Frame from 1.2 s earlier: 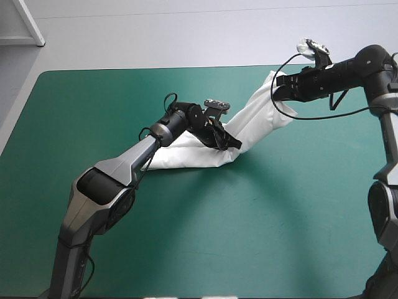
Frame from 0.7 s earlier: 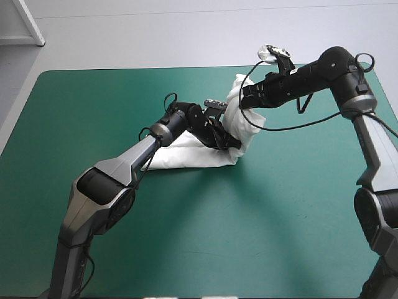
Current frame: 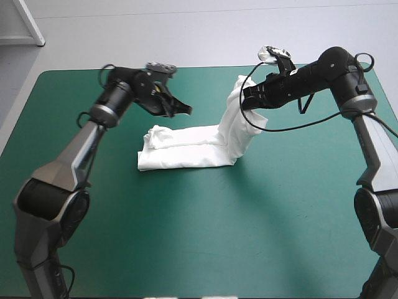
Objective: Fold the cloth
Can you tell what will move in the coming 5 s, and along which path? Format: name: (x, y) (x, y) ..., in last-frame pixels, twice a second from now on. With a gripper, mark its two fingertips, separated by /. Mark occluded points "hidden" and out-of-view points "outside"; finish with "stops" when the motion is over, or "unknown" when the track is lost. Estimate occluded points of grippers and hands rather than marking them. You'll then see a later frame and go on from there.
white cloth: (206, 136) (202, 136) (193, 142) (183, 148) (183, 148) (181, 148) (181, 148) (181, 148) (209, 146) (286, 141) (351, 138)
left gripper: (191, 111)/(186, 107) (123, 140)/(114, 133) (102, 177)/(91, 164) (92, 209)/(79, 190) (93, 209)/(83, 191) (95, 206)/(85, 187) (95, 201)/(85, 181) (96, 198)/(86, 178) (96, 197)/(86, 178) (98, 196)/(87, 176) (99, 193)/(88, 174)
right gripper: (241, 105)/(242, 100) (233, 103)/(234, 98) (198, 125)/(198, 120) (161, 148)/(161, 144) (151, 148)/(152, 142) (175, 126)/(173, 118) (217, 116)/(209, 107) (219, 144)/(210, 132) (244, 146)/(237, 135) (323, 143)/(318, 135) (377, 143)/(375, 135)

